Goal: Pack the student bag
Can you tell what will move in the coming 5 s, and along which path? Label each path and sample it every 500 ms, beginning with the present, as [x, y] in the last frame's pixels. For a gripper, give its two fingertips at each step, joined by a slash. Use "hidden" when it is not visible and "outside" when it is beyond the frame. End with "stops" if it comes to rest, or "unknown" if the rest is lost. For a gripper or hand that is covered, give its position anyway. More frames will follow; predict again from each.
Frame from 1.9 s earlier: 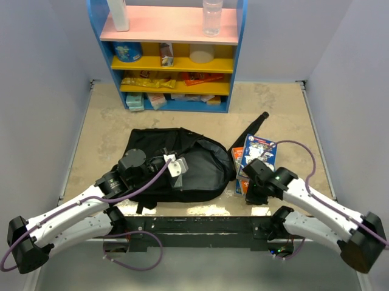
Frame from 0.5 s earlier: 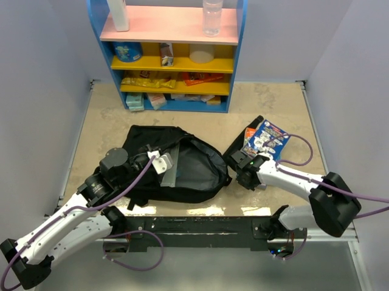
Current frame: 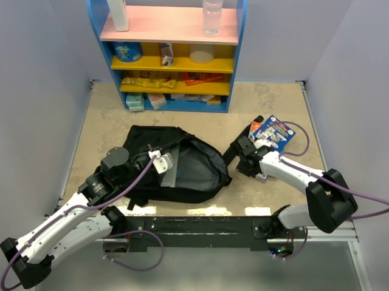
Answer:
dark blue book: [269, 138] [269, 138] [269, 138] [269, 138] [269, 138] [268, 134] [261, 131] [239, 129] [230, 126] [213, 152] [205, 156]
robot's right gripper: [244, 171]/[244, 171] [238, 134]/[257, 145] [267, 116]/[282, 131] [286, 133]/[295, 151] [281, 133]/[286, 151] [285, 133]/[285, 136] [278, 131]/[278, 135] [256, 127]/[256, 131] [248, 122]/[247, 125] [232, 146]/[233, 150] [236, 149]/[237, 152]

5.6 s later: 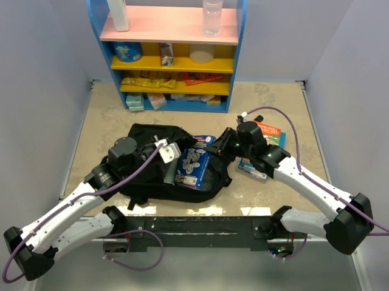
dark blue book: [194, 162] [185, 168] [180, 177] [177, 185] [173, 179] [177, 164] [177, 164] [179, 167] [178, 164] [177, 153] [167, 155]
robot's right gripper: [206, 150]/[208, 152] [184, 156]/[187, 157] [189, 165]/[192, 165] [187, 176]/[190, 176] [178, 168]/[181, 167] [189, 150]/[192, 151] [188, 150]/[191, 152] [185, 157]/[195, 162] [183, 175]/[186, 175] [180, 155]/[182, 157] [164, 152]/[166, 153]

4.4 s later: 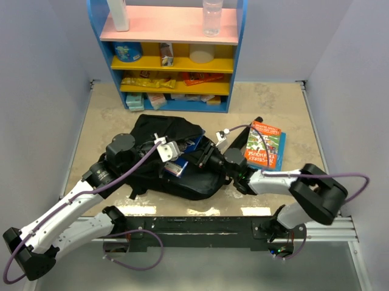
dark blue book: [178, 153] [167, 155] stops
robot's right gripper: [182, 155]/[184, 157] [165, 150]/[167, 151] [167, 154]/[181, 158] [219, 135]/[235, 144] [263, 140]/[280, 154] [270, 147]/[286, 160] [255, 139]/[265, 146] [239, 140]/[243, 142] [238, 139]/[242, 141] [243, 141]/[246, 142] [248, 142]/[251, 143]

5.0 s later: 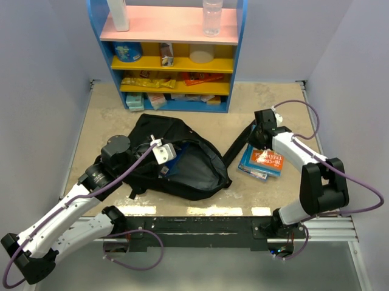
orange Treehouse book: [269, 147] [275, 149] [275, 149] [273, 146] [271, 143] [257, 144] [239, 131] [229, 151] [215, 163] [199, 162] [189, 167]
robot's right gripper: [249, 142]/[252, 144] [258, 132]/[274, 144] [288, 143]/[300, 160] [279, 145]/[288, 161] [280, 148]/[281, 149] [274, 149]/[275, 151] [254, 132]/[254, 134] [240, 146]/[241, 148] [234, 169]/[235, 171] [211, 163]/[213, 164] [196, 154]/[198, 155]

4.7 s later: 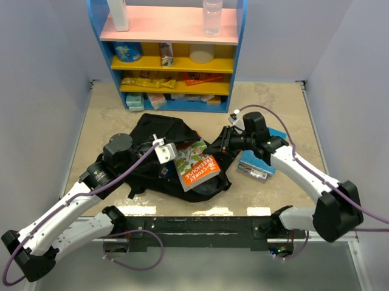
orange Treehouse book: [193, 162] [187, 170] [182, 163] [176, 148] [165, 148] [161, 149] stops
robot's right gripper: [204, 153]/[206, 155] [198, 158]/[199, 159] [187, 155]/[188, 156] [189, 137]/[190, 138] [180, 142]/[182, 144] [174, 141]/[184, 148] [211, 144]/[224, 153] [270, 148]/[283, 165] [270, 155]/[279, 172] [267, 150]/[274, 166] [271, 151]/[271, 152]

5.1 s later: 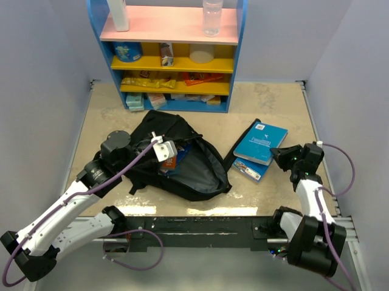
teal shrink-wrapped book: [261, 142] [252, 140] [242, 134] [229, 143] [225, 158] [219, 184] [222, 199] [226, 201] [223, 201] [220, 194] [208, 180]
robot's right gripper: [272, 151]/[272, 153] [264, 149]/[265, 152] [258, 130]/[259, 132] [246, 140]/[246, 142] [243, 160]/[244, 162] [242, 160]/[243, 162] [237, 164]/[243, 172] [235, 186]/[249, 196] [226, 187]/[235, 194] [227, 188]/[229, 189] [219, 170]/[220, 172]

